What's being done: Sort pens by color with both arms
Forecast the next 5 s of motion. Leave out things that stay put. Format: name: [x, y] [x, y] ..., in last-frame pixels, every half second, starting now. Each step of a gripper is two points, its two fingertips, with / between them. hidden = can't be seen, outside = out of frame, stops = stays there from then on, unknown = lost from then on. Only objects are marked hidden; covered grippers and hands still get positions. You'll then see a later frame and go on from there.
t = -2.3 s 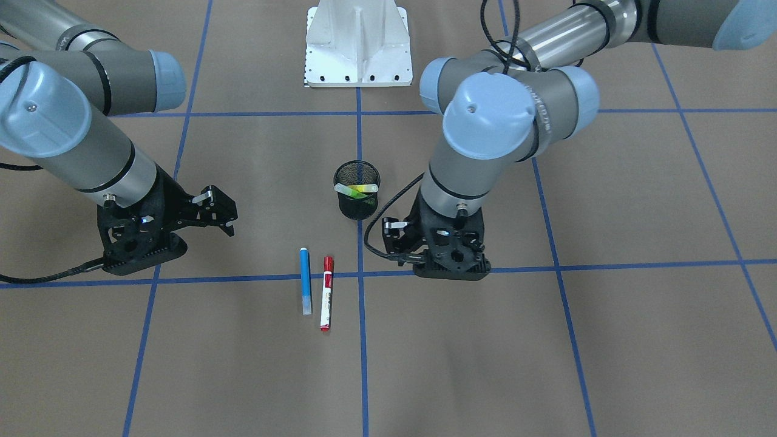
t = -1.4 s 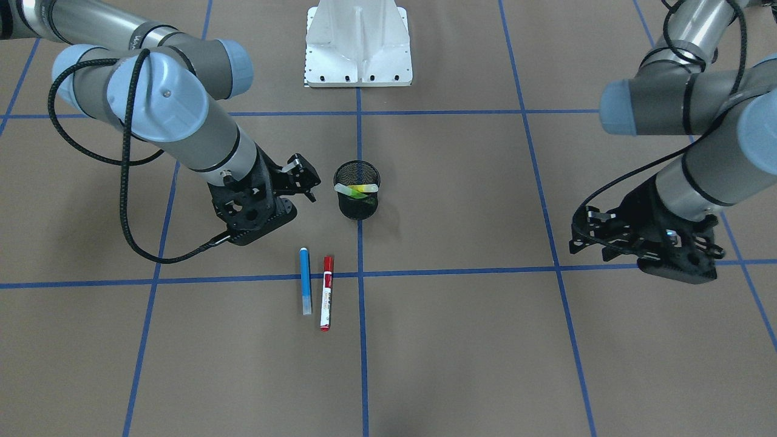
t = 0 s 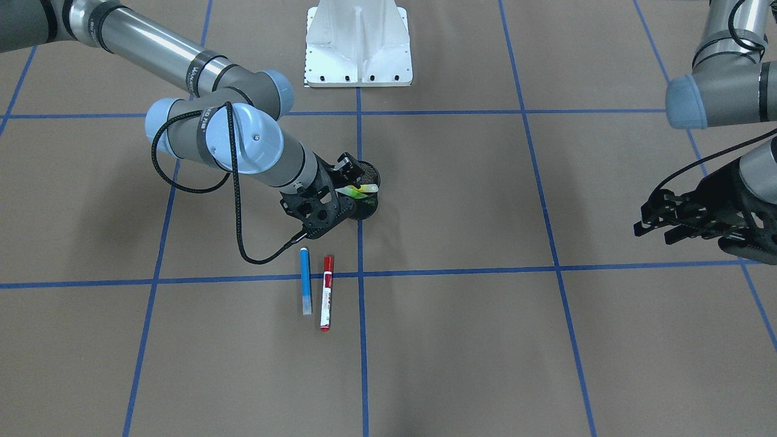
robot's left gripper: [665, 239]/[636, 231] [668, 240]/[639, 232] [669, 239]/[639, 231] [669, 239]/[640, 231] [669, 239]/[640, 231] [669, 239]/[640, 231] [676, 239]/[640, 230] [686, 239]/[639, 227] stops
robot's right gripper: [356, 187]/[323, 211] [353, 185]/[327, 205] [352, 185]/[332, 202] [351, 187]/[336, 199] [351, 187]/[339, 197] [349, 188]/[337, 197] [348, 189]/[338, 196] [348, 188]/[339, 195] [348, 188]/[341, 193] [349, 184]/[343, 189] [349, 172]/[342, 178]

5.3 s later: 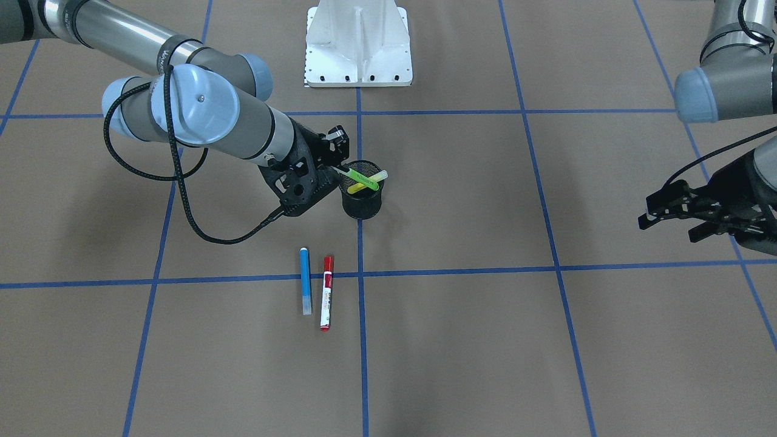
green highlighter pen: [356, 177] [344, 191] [335, 205] [344, 233] [352, 262] [352, 280] [347, 294] stops
robot's left gripper: [688, 238]/[641, 225] [688, 237]/[640, 224] [690, 230]/[643, 216] [700, 207]/[654, 193] [726, 200]/[679, 184] [741, 195]/[694, 179] [746, 192]/[698, 176] [746, 192]/[699, 176] [746, 192]/[699, 177] [744, 193]/[695, 179] [724, 188]/[676, 178]
robot's right gripper: [345, 169]/[338, 175] [330, 174]/[323, 180] [318, 196]/[309, 200] [314, 237]/[305, 239] [338, 248]/[328, 248] [358, 271]/[349, 270] [345, 291]/[336, 290] [342, 293]/[333, 292] [351, 292]/[327, 289] [336, 282]/[291, 282] [269, 272]/[218, 277]

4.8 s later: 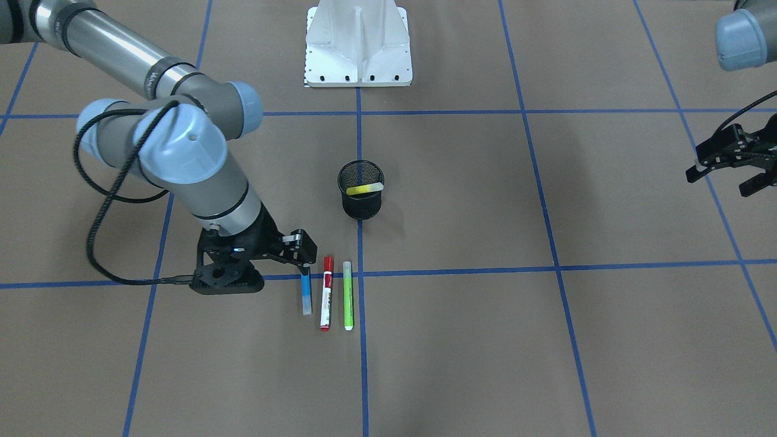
robot's left gripper: [738, 192]/[688, 178] [683, 180]/[638, 178] [593, 162]/[555, 175] [526, 158]/[489, 177] [476, 150]/[434, 174] [438, 175]/[396, 205] [412, 175]/[372, 204] [401, 188]/[364, 216] [396, 186]/[363, 213] [391, 179]/[359, 205] [392, 174]/[363, 196]
robot's right gripper: [303, 272]/[254, 275] [218, 279]/[165, 285] [124, 283]/[64, 289] [96, 286]/[36, 290] [91, 286]/[31, 290] [89, 287]/[28, 291] [89, 288]/[28, 292] [89, 289]/[28, 293] [91, 289]/[30, 293] [95, 289]/[34, 293] [99, 289]/[38, 293]

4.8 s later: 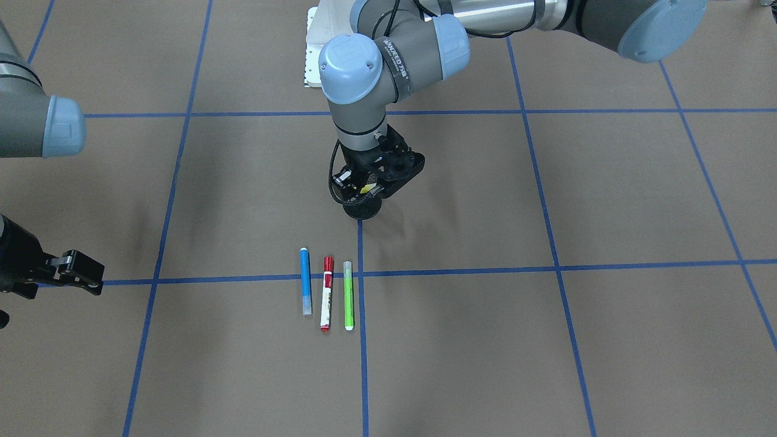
robot's left gripper: [389, 176]/[358, 200] [394, 173]/[367, 193] [387, 170]/[362, 188] [386, 174]/[363, 189] [391, 181]/[367, 197] [391, 183]/[369, 198] [389, 184]/[369, 196] [386, 186]/[371, 195] stops

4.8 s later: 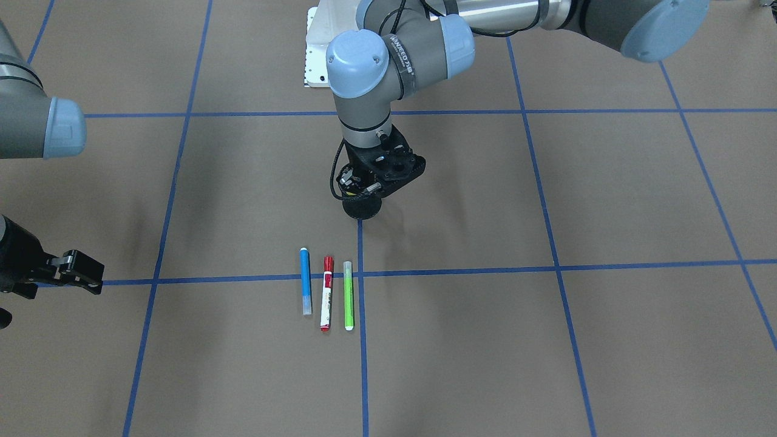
yellow highlighter pen: [364, 189] [363, 180] [361, 170] [372, 192] [385, 220] [397, 249] [393, 290] [391, 311] stops
robot's left gripper: [382, 189]/[371, 195] [379, 189]/[372, 193] [373, 176]/[366, 180] [381, 168]/[373, 171] [404, 188]/[396, 192] [413, 248]/[405, 252] [422, 288]/[415, 293] [414, 318]/[408, 324] [412, 311]/[408, 318] [416, 298]/[412, 305] [408, 294]/[404, 300]

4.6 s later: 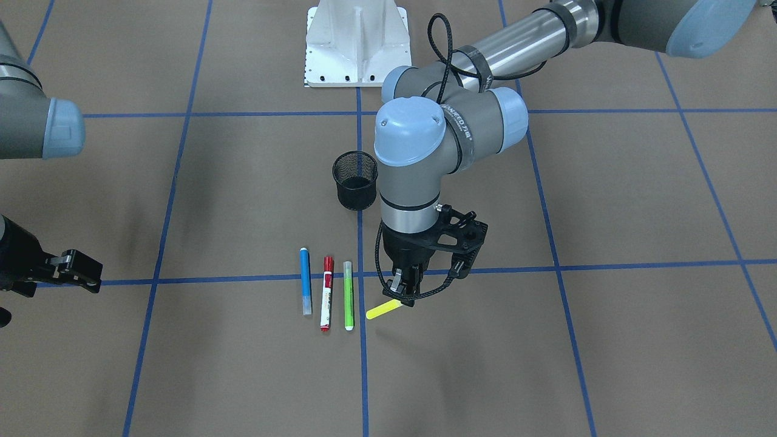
robot's left gripper: [413, 296]/[409, 303] [406, 294]/[402, 301] [406, 301]/[403, 308] [396, 298]/[392, 305] [393, 294]/[388, 304] [394, 288]/[384, 302] [432, 230]/[396, 252] [524, 193]/[476, 203] [634, 194]/[582, 190] [764, 180]/[712, 166] outside/[764, 146]
robot's right gripper: [96, 288]/[36, 292] [95, 286]/[34, 290] [94, 285]/[34, 289] [94, 285]/[34, 289] [94, 285]/[34, 289] [94, 286]/[34, 290] [94, 286]/[34, 290] [94, 283]/[35, 286] [67, 286]/[6, 292] outside outside

